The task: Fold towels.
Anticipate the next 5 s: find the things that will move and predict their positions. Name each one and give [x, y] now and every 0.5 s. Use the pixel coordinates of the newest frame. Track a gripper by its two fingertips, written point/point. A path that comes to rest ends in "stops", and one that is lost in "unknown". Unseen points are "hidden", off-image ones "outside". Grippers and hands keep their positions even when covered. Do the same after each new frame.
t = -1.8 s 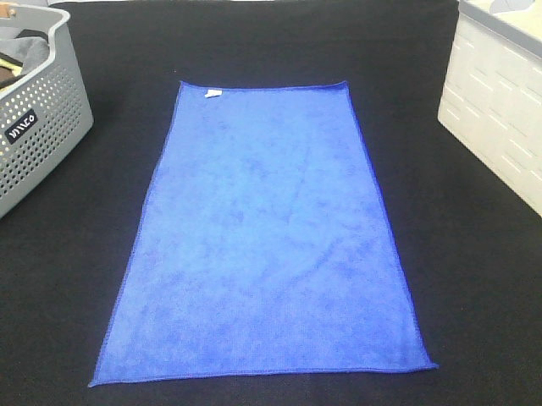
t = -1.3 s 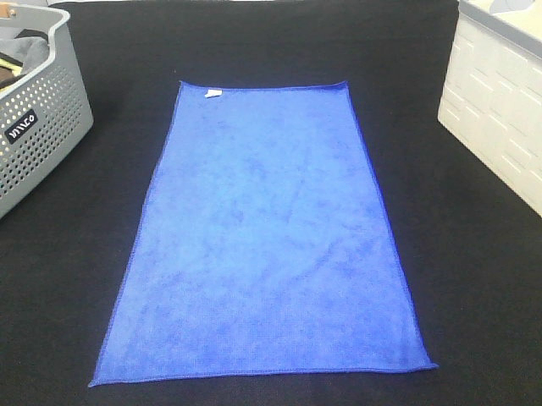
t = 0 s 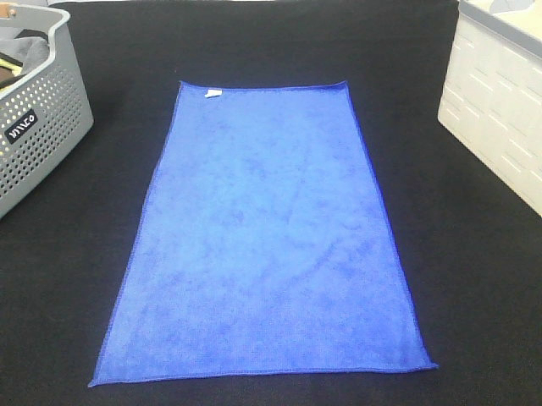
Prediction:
left gripper: outside outside outside outside outside outside [54, 266]/[51, 275] [99, 281]/[87, 295] [144, 296]/[123, 315] [169, 311]/[152, 328] [152, 329]/[150, 336]
right gripper: outside outside outside outside outside outside [497, 263]/[501, 273] [451, 280]/[467, 295] [404, 297]/[433, 317] [377, 315]/[403, 332] [393, 334]/[397, 341]

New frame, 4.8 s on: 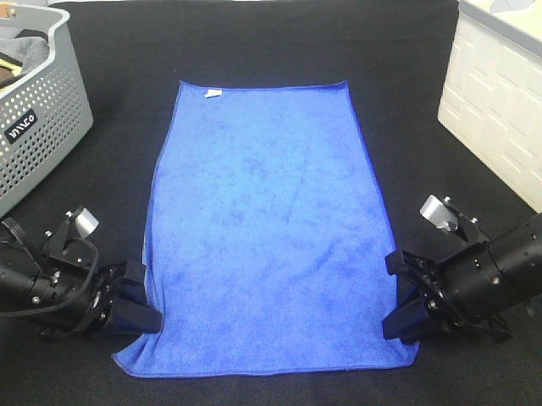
blue towel: [268, 238] [271, 247] [265, 274] [260, 251] [263, 195] [262, 172] [262, 156] stops
left gripper: [162, 320]/[160, 327] [137, 345]/[135, 353] [101, 394]/[98, 402] [112, 327]/[109, 334] [151, 190]/[148, 195] [178, 112]/[174, 116] [190, 86]/[187, 91] [194, 98]/[181, 100] [189, 119]/[166, 122] [180, 145]/[146, 151] [175, 162]/[143, 168]
right gripper: [384, 327]/[388, 334] [406, 346]/[410, 353] [428, 394]/[431, 403] [414, 314]/[418, 321] [382, 176]/[386, 180] [362, 113]/[366, 117] [345, 96]/[348, 101] [335, 110]/[358, 119] [338, 127]/[371, 138] [349, 145]/[385, 158] [354, 160]/[386, 172]

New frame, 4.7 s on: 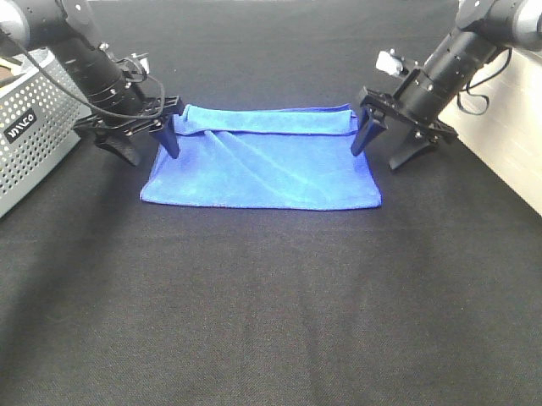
blue towel: [263, 160] [263, 160] [263, 160] [263, 160] [262, 169] [255, 202] [249, 211] [245, 186] [245, 176] stops
left gripper: [175, 157]/[137, 164] [175, 166]/[149, 171] [175, 175]/[160, 178] [175, 182]/[171, 183] [164, 181]/[160, 182] [135, 229]/[130, 229] [117, 239]/[113, 240] [121, 190]/[117, 191] [138, 164]/[124, 167] [149, 161]/[113, 168] [155, 165]/[112, 177]
right gripper: [354, 154]/[392, 167] [354, 166]/[381, 175] [355, 178]/[370, 183] [355, 190]/[359, 190] [363, 200]/[367, 201] [379, 235]/[383, 236] [383, 234]/[388, 235] [370, 182]/[375, 183] [357, 166]/[368, 169] [346, 162]/[379, 173] [342, 152]/[391, 168]

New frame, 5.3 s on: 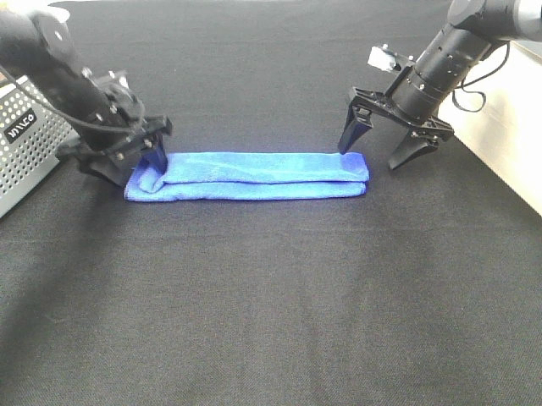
blue towel: [247, 177] [238, 169] [228, 160] [231, 159] [253, 171] stops
left gripper: [163, 173]/[125, 186] [164, 144]/[138, 153] [166, 115]/[150, 119] [196, 108]/[187, 110] [270, 134]/[259, 138] [271, 79]/[238, 97] [246, 43]/[205, 67] [201, 25]/[163, 48] [200, 27]/[162, 49] [179, 39]/[137, 52] outside
right gripper: [342, 152]/[391, 168] [343, 152]/[393, 168] [345, 152]/[394, 168] [346, 148]/[397, 165] [346, 137]/[398, 154] [328, 121]/[376, 145] [276, 112]/[319, 145] [203, 112]/[241, 153] [257, 138]/[293, 172] [298, 129]/[343, 152] [343, 84]/[402, 103]

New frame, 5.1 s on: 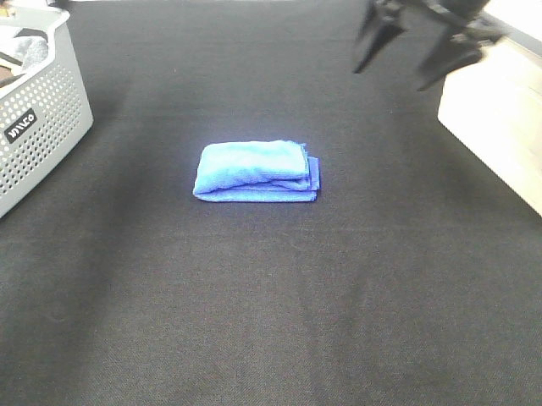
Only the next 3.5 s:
right gripper: [356, 71]/[419, 89] [446, 107]/[527, 118] outside outside outside outside outside outside

